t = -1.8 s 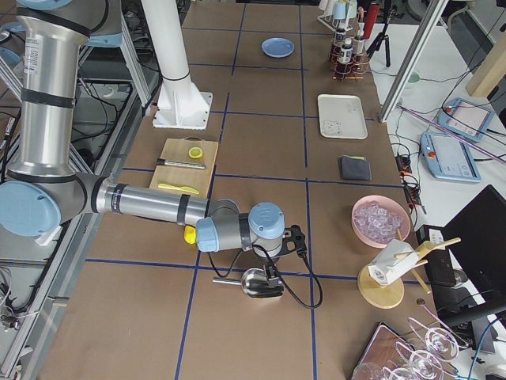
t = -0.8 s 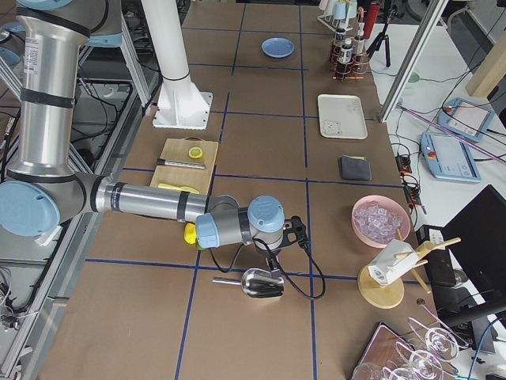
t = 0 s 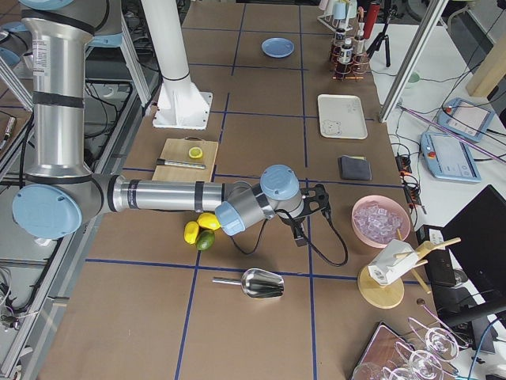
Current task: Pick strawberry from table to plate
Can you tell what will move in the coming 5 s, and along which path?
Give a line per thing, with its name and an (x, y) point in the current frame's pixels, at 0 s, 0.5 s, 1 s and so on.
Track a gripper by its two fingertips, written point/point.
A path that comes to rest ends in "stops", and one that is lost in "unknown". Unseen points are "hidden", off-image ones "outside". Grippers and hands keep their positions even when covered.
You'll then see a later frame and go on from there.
blue plate: (277, 47) (277, 47) (277, 47) (277, 48) (277, 49) (276, 50) (274, 68) (270, 97) (267, 103) (265, 108) (263, 111)
robot's left gripper: outside/(296, 1) (297, 14)/(289, 21) (285, 32)/(283, 35) (281, 39)/(279, 41) (279, 43)/(277, 46) (279, 45)/(278, 45) (286, 49)/(286, 49) (277, 85)/(277, 85) (269, 101)/(269, 101) (269, 100)/(267, 102) (288, 69)/(282, 75)
robot's right gripper: (296, 214)/(302, 239) (297, 209)/(304, 234) (297, 211)/(303, 236) (296, 211)/(303, 237) (296, 212)/(303, 238) (297, 211)/(303, 237) (296, 211)/(303, 236) (295, 213)/(301, 238) (295, 213)/(301, 239) (295, 214)/(302, 240) (301, 200)/(309, 224)

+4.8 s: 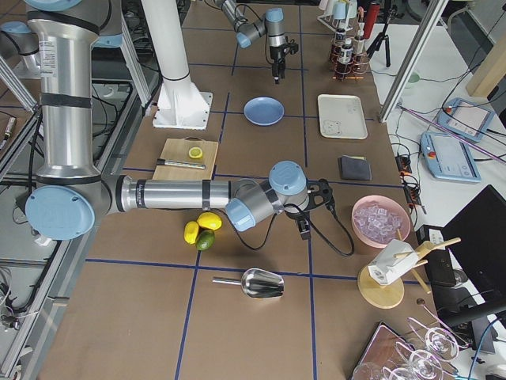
red strawberry: hidden hidden hidden (257, 216) (257, 216) (258, 215) (261, 209) (264, 203) (269, 194) (276, 147) (271, 112)
robot's left gripper: (278, 86)/(274, 90) (301, 37)/(294, 43) (297, 3)/(294, 11) outside/(282, 1) stops
robot's right gripper: (297, 210)/(304, 235) (303, 188)/(312, 210) (299, 170)/(307, 191) (285, 163)/(293, 182) (269, 186)/(275, 205) (264, 203)/(270, 221) (259, 209)/(264, 223) (258, 213)/(260, 220) (270, 185)/(273, 191) (280, 134)/(282, 140) (271, 108)/(272, 112)

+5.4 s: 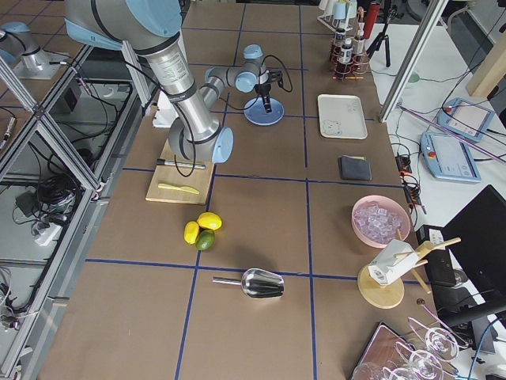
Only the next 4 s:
robot's right gripper: (268, 109)/(269, 113) (266, 110)/(266, 115) (279, 105)/(281, 117) (302, 130)/(309, 144) (308, 185)/(321, 203) (284, 245)/(293, 272) (275, 247)/(280, 274) stops

